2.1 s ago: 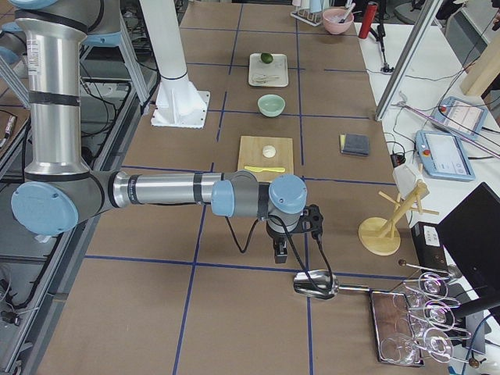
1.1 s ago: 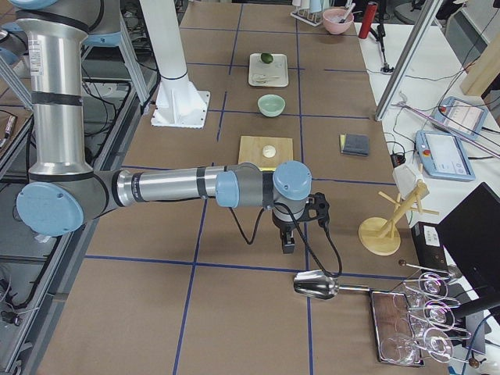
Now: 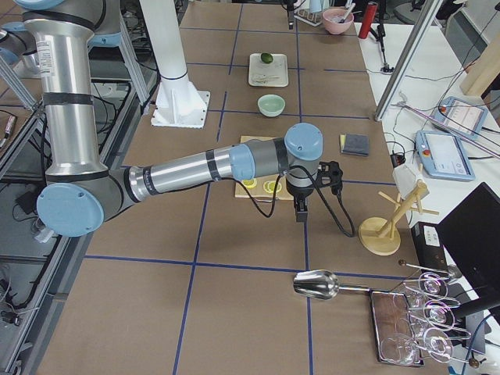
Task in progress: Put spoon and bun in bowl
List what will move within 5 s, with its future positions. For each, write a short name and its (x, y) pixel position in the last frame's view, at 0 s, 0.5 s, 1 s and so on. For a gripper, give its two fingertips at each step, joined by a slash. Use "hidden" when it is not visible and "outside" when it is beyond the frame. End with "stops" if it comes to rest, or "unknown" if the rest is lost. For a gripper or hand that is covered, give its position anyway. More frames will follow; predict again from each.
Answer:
white spoon: (265, 78) (265, 78) (265, 78) (265, 78) (265, 78) (265, 78) (272, 72) (279, 66) (284, 66) (289, 66) (288, 73)
robot's left gripper: (289, 22)/(289, 29) (278, 44)/(281, 51) (272, 63)/(277, 71) (270, 70)/(274, 78) (267, 75)/(270, 82) (267, 78)/(268, 81) (269, 76)/(270, 78) (279, 67)/(280, 68) (285, 64)/(286, 65) (286, 69)/(287, 70) (284, 77)/(285, 77)
robot's right gripper: (297, 192)/(300, 218) (293, 161)/(293, 185) (290, 145)/(290, 167) (287, 142)/(287, 163) (287, 142)/(287, 163) (287, 140)/(286, 161) (285, 140)/(285, 161) (276, 137)/(276, 156) (272, 134)/(272, 150) (270, 138)/(270, 153) (269, 140)/(269, 154)

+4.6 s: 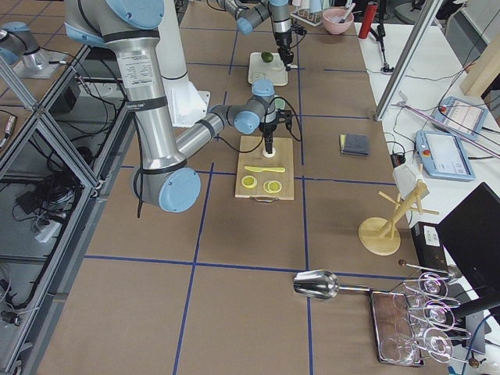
white round bun: (269, 151) (270, 150) (271, 150) (273, 147) (275, 142) (280, 126) (282, 108) (280, 97) (273, 97) (266, 104) (266, 104)
white spoon: (290, 66) (287, 74) (284, 82) hidden hidden hidden hidden (279, 103) stops
robot's left gripper: (286, 71)/(287, 71) (283, 79)/(285, 79) (283, 87)/(284, 88) (282, 92)/(284, 93) (281, 94)/(283, 95) (281, 85)/(288, 88) (290, 62)/(295, 69) (296, 45)/(298, 52) (301, 29)/(302, 37) (304, 11)/(303, 20) outside/(296, 4)
robot's right gripper: (270, 138)/(270, 153) (269, 141)/(269, 155) (271, 146)/(271, 152) (274, 144)/(274, 146) (276, 140)/(276, 142) (280, 125)/(280, 126) (284, 105)/(285, 106) (278, 95)/(278, 97) (276, 90)/(276, 98) (275, 85)/(275, 99) (281, 88)/(282, 102)

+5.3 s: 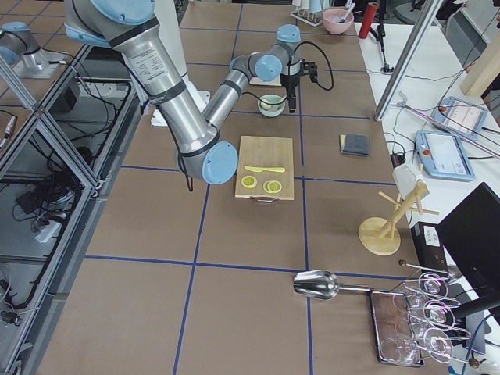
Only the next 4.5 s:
robot's right gripper: (290, 99)/(292, 113) (301, 137)/(307, 154) (296, 184)/(303, 207) (285, 217)/(289, 244) (277, 229)/(278, 256) (275, 243)/(276, 272) stops

